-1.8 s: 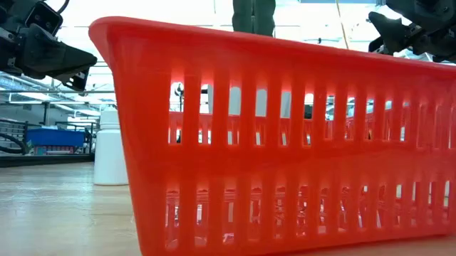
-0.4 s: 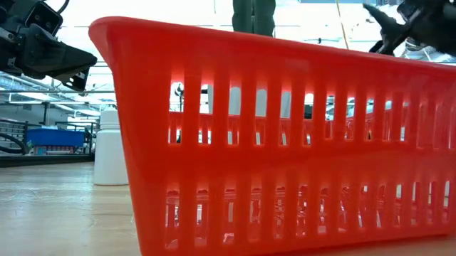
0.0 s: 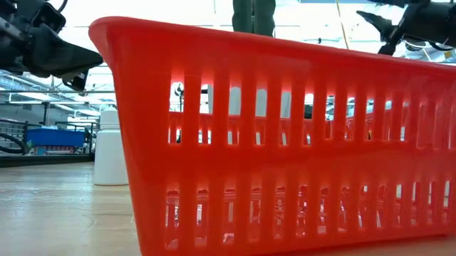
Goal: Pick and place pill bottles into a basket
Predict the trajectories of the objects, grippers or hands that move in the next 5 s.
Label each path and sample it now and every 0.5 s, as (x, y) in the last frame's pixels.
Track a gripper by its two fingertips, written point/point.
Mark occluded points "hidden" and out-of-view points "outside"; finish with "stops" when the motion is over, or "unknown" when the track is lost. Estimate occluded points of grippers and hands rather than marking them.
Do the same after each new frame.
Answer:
white pill bottle: hidden hidden hidden hidden hidden hidden hidden hidden (376, 114) (355, 14) (341, 5)
robot's right gripper: (372, 2)/(364, 15) outside outside/(329, 19) (354, 43)/(362, 68) (383, 106)/(395, 125) (383, 127)/(398, 143) (377, 127)/(386, 139) (382, 129)/(388, 137) (381, 61)/(385, 80) outside outside

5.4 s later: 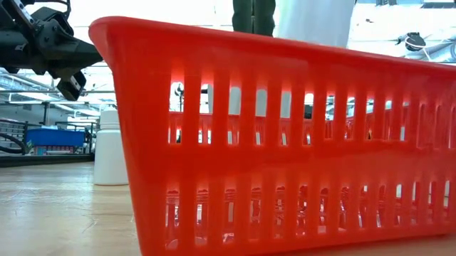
red plastic basket: (279, 138) (279, 138) (279, 138) (280, 138) (281, 139) (280, 138) (271, 137) (267, 137) (264, 136) stops
white pill bottle: (315, 21) (333, 59) (331, 88) (328, 107) (313, 115) (315, 121) (328, 151) (327, 152) stops
robot's right gripper: outside outside/(321, 38) (331, 42)/(329, 75) (316, 78)/(319, 101) (296, 75)/(302, 100) (292, 72)/(299, 98) (304, 92)/(310, 118) (298, 76)/(308, 122) (333, 5)/(335, 69) outside/(417, 68) (431, 50)/(404, 76)

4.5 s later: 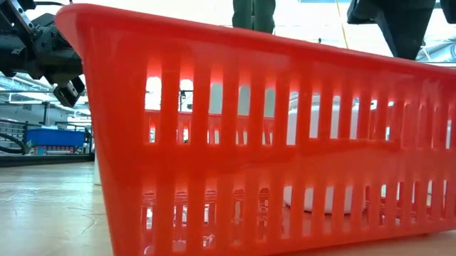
robot's right gripper: outside/(417, 68) (431, 50)/(404, 76) outside/(455, 47) outside (435, 76)/(435, 114) (452, 95)/(447, 128) (446, 112)/(442, 138) (455, 113)/(452, 131) (407, 7)/(406, 40) outside outside

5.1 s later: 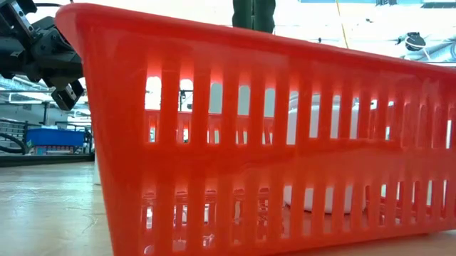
red plastic basket: (260, 136) (260, 136) (261, 139) (268, 146) (272, 148) stops
white pill bottle: (324, 154) (324, 154) (323, 153) (333, 150) (353, 141) (358, 139) stops
white pill bottle: hidden hidden (243, 79) (265, 113) (286, 143) (290, 150) stops
robot's left gripper: (102, 68)/(101, 65) (102, 70)/(101, 66) (102, 70)/(100, 67) (102, 70)/(100, 67) (102, 70)/(100, 67) (102, 70)/(101, 66) (105, 40)/(103, 36) (102, 12)/(100, 7) (102, 11)/(100, 6) (106, 12)/(104, 7) (112, 23)/(110, 18)
robot's right gripper: outside outside (216, 29)/(230, 63) (243, 67)/(252, 89) (273, 110)/(277, 125) (272, 109)/(282, 133) outside/(247, 8) outside outside outside outside/(398, 13)

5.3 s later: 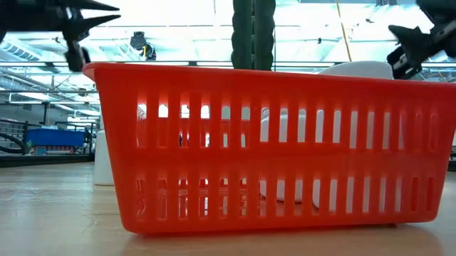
white pill bottle: (115, 147) (115, 147) (115, 147) (115, 147) (115, 147) (115, 147) (115, 147) (115, 147) (116, 147) (117, 144) (108, 119)
robot's left gripper: (123, 14)/(122, 9) outside (140, 9)/outside (131, 47)/(108, 16) (127, 91)/(99, 72) (140, 105)/(114, 88) (141, 115)/(115, 103) (126, 139)/(97, 133) (134, 137)/(110, 128) (133, 135)/(121, 129) (128, 106)/(115, 92)
robot's right gripper: (428, 11)/(400, 36) (428, 21)/(401, 44) stops

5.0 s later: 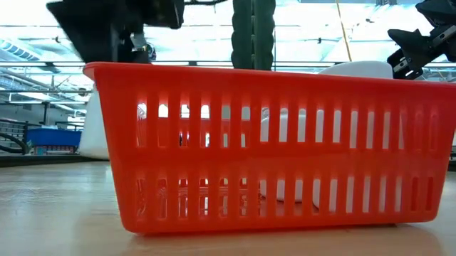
white pill bottle: (358, 139) (358, 139) (358, 139) (358, 139) (355, 139) (343, 139) (342, 139) (341, 139) stops
white pill bottle: (108, 119) hidden hidden hidden (201, 61) (205, 100) (203, 127) (214, 139) (213, 149) (203, 151) (203, 151)
robot's left gripper: (128, 106)/(115, 92) outside outside outside (203, 63)/(196, 36) (210, 86)/(205, 68) (213, 108)/(208, 95) (218, 124)/(211, 115) (216, 129)/(209, 117) (227, 126)/(226, 104) (222, 62)/(221, 11)

